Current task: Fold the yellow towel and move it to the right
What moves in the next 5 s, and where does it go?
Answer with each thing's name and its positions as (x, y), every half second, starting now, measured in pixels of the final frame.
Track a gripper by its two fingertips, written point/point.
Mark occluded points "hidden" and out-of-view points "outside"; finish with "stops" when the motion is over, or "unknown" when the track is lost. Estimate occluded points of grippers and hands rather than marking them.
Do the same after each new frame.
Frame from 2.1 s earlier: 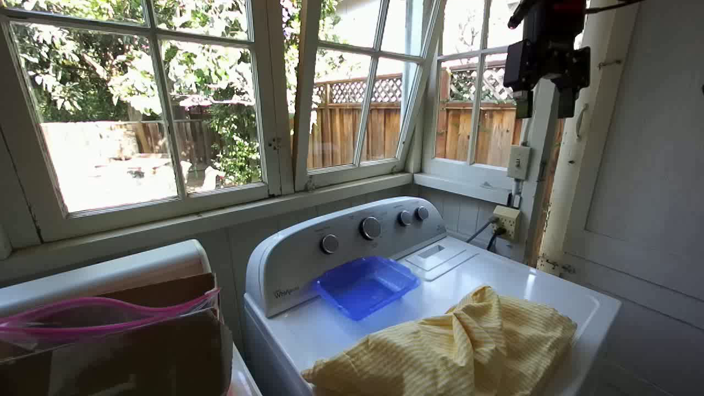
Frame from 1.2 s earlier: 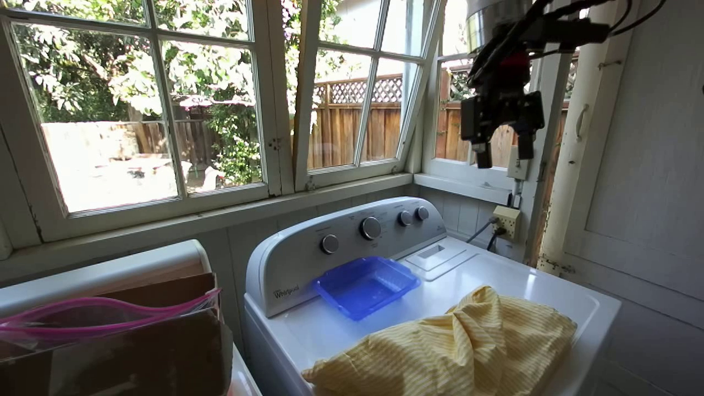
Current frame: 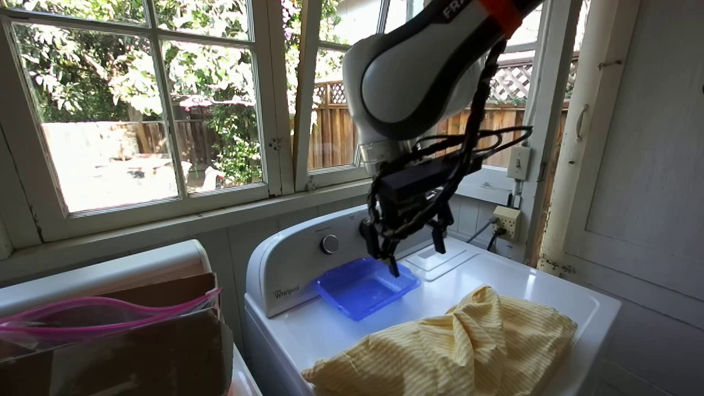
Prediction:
yellow striped towel: (453, 354) (453, 354) (453, 354) (453, 354) (453, 354) (451, 354) (446, 353) (425, 352) (405, 350) (429, 354) (440, 350)
gripper: (438, 251)/(397, 273) (412, 276)/(369, 298) (393, 293)/(350, 318) (363, 326)/(321, 355) (346, 343)/(304, 374) (347, 358)/(320, 380) (323, 368)/(319, 371) (283, 314)/(280, 314) (314, 296)/(311, 296) (401, 305)/(399, 307) (417, 295)/(414, 296)

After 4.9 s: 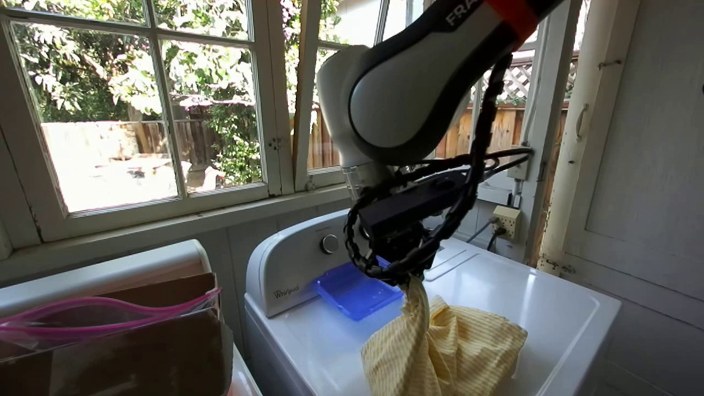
yellow striped towel: (440, 351) (446, 343) (461, 332) (473, 333) (489, 329) (502, 326) (503, 323) (504, 317) (500, 315) stops
gripper: (417, 295)/(414, 297) (427, 277)/(425, 278) (460, 280)/(458, 281) (495, 292)/(494, 293) (514, 279)/(512, 280) (520, 280)/(518, 281) (517, 274)/(515, 275) (508, 287)/(506, 288) (514, 289)/(501, 295) (518, 270)/(483, 279) (523, 246)/(484, 248)

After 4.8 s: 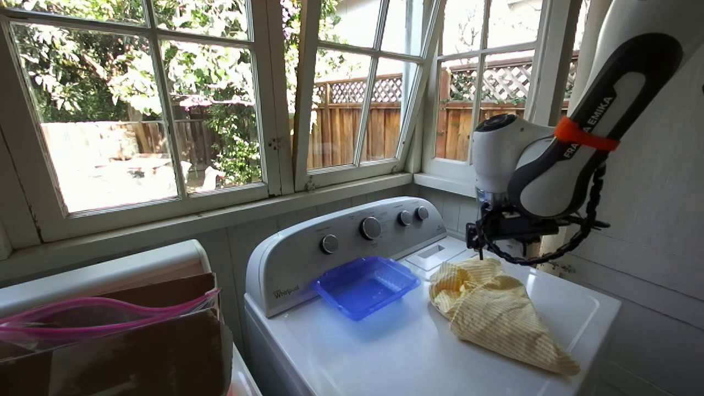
yellow striped towel: (497, 315) (497, 315) (497, 315) (497, 315) (497, 315) (497, 315) (497, 315) (490, 304) (483, 293) (479, 287) (476, 281)
gripper: (520, 253)/(482, 257) (524, 238)/(487, 243) (503, 246)/(470, 250) (494, 244)/(461, 245) (480, 253)/(449, 251) (487, 265)/(456, 267) (482, 278)/(463, 280) (472, 276)/(469, 276) (465, 242)/(463, 242) (459, 220)/(457, 220) (467, 229)/(464, 228)

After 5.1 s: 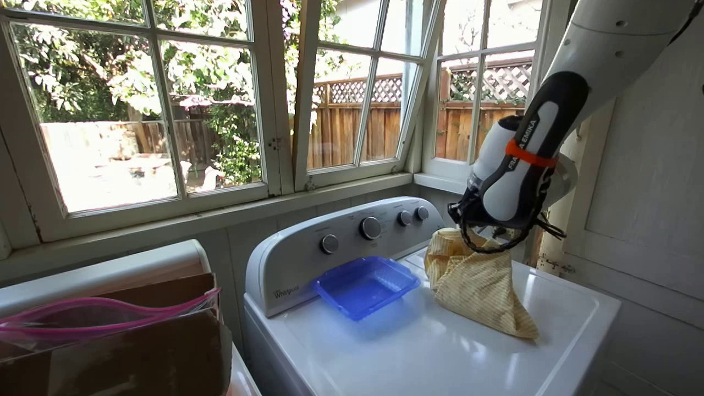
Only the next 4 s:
yellow striped towel: (475, 280) (479, 271) (483, 262) (483, 268) (482, 284) stops
gripper: (463, 231)/(461, 231) (459, 243)/(457, 242) (470, 220)/(468, 220) (472, 210)/(470, 210) (452, 276)/(449, 276) (467, 302)/(464, 302) (467, 311)/(464, 311) (472, 291)/(447, 288) (497, 231)/(457, 227)

